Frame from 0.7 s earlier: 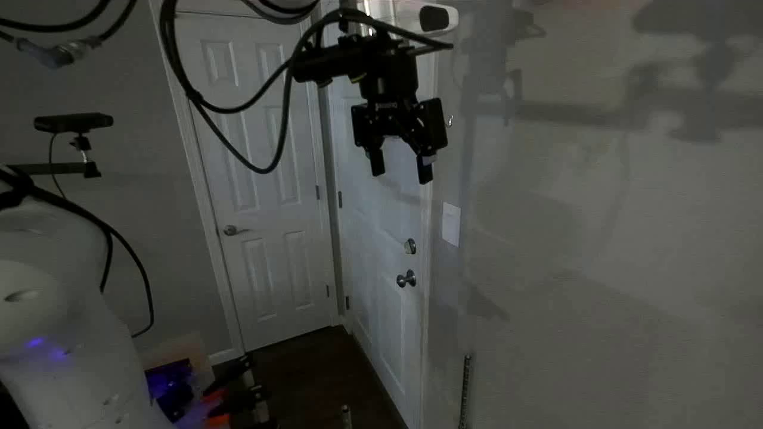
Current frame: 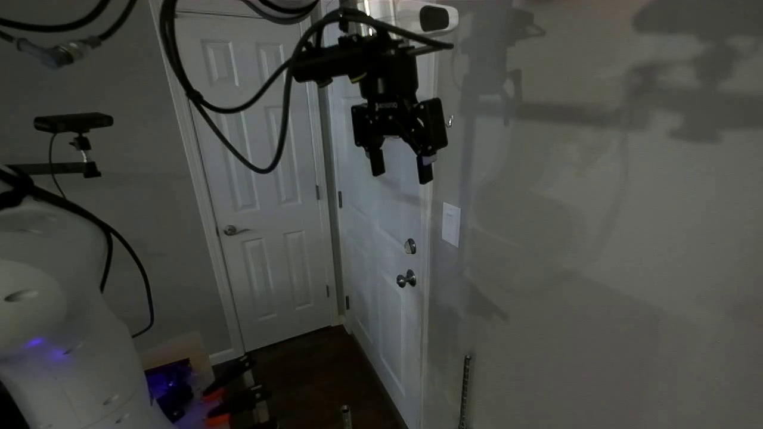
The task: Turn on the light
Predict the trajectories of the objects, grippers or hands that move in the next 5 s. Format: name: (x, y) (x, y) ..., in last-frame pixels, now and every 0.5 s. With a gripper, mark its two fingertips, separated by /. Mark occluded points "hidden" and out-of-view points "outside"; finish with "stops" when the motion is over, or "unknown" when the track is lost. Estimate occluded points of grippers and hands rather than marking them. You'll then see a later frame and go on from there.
gripper: (424, 182)/(382, 176) (424, 182)/(382, 176) (409, 195)/(369, 187) (357, 224)/(324, 211) (344, 235)/(313, 225) (344, 236)/(313, 226) (340, 242)/(310, 234) (347, 247)/(322, 240) (383, 251)/(361, 242) (405, 241)/(384, 232) (411, 240)/(400, 235)

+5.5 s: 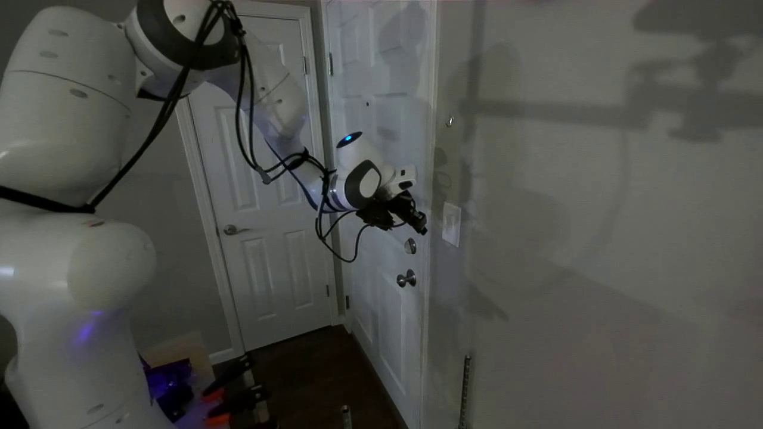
gripper: (424, 234)/(420, 232) (382, 245)/(370, 239) (379, 247)/(360, 235) (396, 239)/(380, 231) (413, 232)/(408, 230) (428, 227)/(428, 227) (428, 227)/(427, 227) (436, 228)/(435, 228) (445, 224)/(445, 223) stops

